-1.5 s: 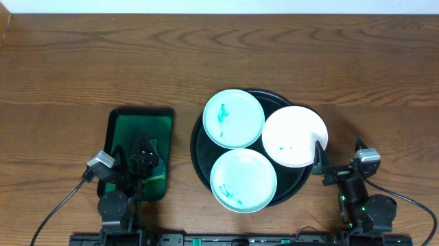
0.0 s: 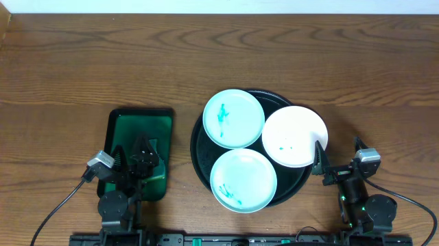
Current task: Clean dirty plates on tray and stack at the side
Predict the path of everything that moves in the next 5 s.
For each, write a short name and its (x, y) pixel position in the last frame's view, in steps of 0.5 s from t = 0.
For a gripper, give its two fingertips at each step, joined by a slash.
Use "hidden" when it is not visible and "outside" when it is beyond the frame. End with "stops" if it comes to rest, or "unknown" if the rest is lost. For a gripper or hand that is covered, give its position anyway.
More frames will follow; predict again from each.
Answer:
robot's left gripper: (121, 147)/(142, 134) (121, 147)/(142, 134) (120, 146)/(142, 134) (115, 145)/(147, 137) (113, 137)/(147, 130) (115, 141)/(150, 133) (130, 147)/(162, 136) (130, 145)/(163, 134) (130, 138)/(162, 129) (131, 140)/(163, 131) (123, 130)/(158, 120)
robot's right gripper: (317, 142)/(352, 138) (317, 142)/(352, 138) (317, 142)/(352, 138) (317, 142)/(352, 138) (317, 142)/(352, 138) (317, 142)/(352, 138) (309, 145)/(337, 139) (298, 154)/(321, 143) (296, 154)/(322, 143) (300, 131)/(328, 128) (265, 140)/(294, 132)

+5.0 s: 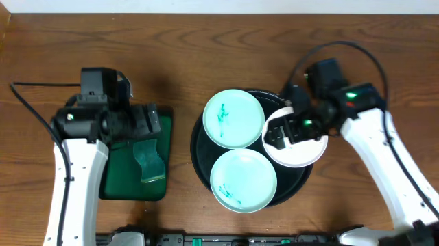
mint green plate: (233, 119) (233, 119) (233, 119) (233, 119) (232, 119) (229, 120) (226, 121) (226, 121) (246, 120) stops
white plate: (295, 137) (295, 137) (295, 137) (295, 137) (297, 142) (297, 144) (298, 146) (298, 146) (302, 152) stops
robot's left gripper: (123, 130)/(158, 120) (115, 129)/(151, 118) (121, 117)/(151, 107) (120, 130)/(153, 120) (121, 130)/(152, 120) (122, 129)/(151, 120) (121, 130)/(153, 119) (133, 126)/(140, 123) (134, 132)/(148, 128) (133, 145)/(152, 140) (131, 150)/(154, 143)
robot's right gripper: (265, 140)/(294, 132) (258, 135)/(289, 130) (263, 132)/(296, 131) (245, 116)/(275, 112) (240, 120)/(264, 116) (242, 118)/(259, 116) (252, 120)/(253, 120) (255, 121)/(255, 121) (274, 122)/(274, 122) stops

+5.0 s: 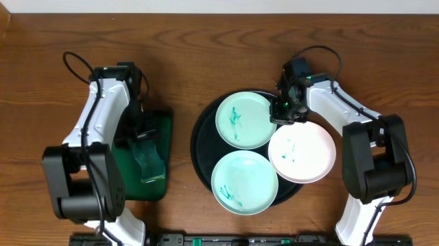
green sponge: (150, 161) (150, 161) (154, 158) (156, 143) (156, 137) stops
green rectangular tub: (136, 154) (136, 154) (139, 152) (141, 140) (141, 133) stops
robot's left gripper: (131, 150)/(154, 143) (138, 155)/(156, 150) (153, 148)/(154, 147) (155, 133)/(156, 132) (150, 129)/(167, 124) (144, 132)/(162, 127) (146, 144)/(166, 138) (149, 141)/(168, 135) (150, 138)/(165, 133) (144, 139)/(171, 131) (146, 139)/(169, 132)

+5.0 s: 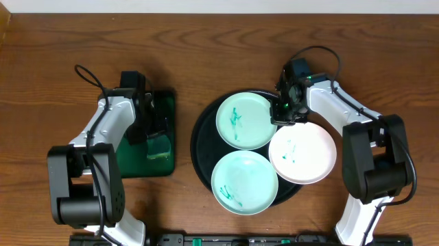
green sponge: (157, 139) (157, 139) (157, 139) (156, 138) (151, 134) (145, 128) (142, 117) (133, 99) (125, 83) (123, 79) (123, 79)
robot's left gripper: (146, 139)/(169, 132) (148, 139)/(167, 133) (148, 142)/(164, 137) (155, 140)/(157, 139) (142, 126)/(143, 125) (147, 135)/(149, 134) (143, 120)/(144, 120) (128, 98)/(130, 98) (117, 90)/(119, 90) (115, 87)/(118, 87) (115, 86)/(118, 86)

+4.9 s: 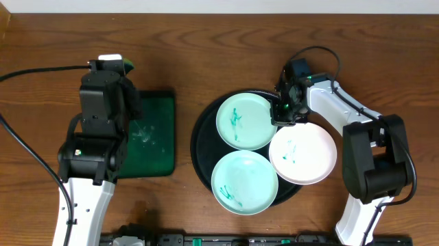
mint green plate: (246, 121) (246, 121) (246, 121) (246, 121) (246, 121) (235, 130) (232, 131) (230, 132) (234, 128) stops
mint green plate: (245, 182) (245, 182) (245, 182) (245, 182) (245, 182) (253, 189) (255, 190) (257, 190) (249, 190) stops
green sponge: (123, 79) (123, 79) (125, 90) (158, 98) (192, 105) (232, 110) (241, 124) (230, 128) (213, 118) (240, 128) (241, 129)
robot's left gripper: (115, 86)/(118, 86) (115, 86)/(117, 86) (121, 101)/(123, 101) (149, 107)/(151, 107) (194, 108)/(196, 108) (232, 111)/(233, 111) (242, 126)/(243, 125) (225, 131)/(227, 131) (207, 119)/(209, 119) (244, 131)/(245, 132) (238, 131)/(240, 131)
robot's right gripper: (275, 123)/(275, 123) (275, 123)/(275, 123) (274, 123)/(274, 123) (274, 123)/(274, 123) (274, 123)/(274, 123) (262, 126)/(262, 126) (259, 127)/(259, 127) (258, 127)/(258, 127) (262, 127)/(262, 127) stops

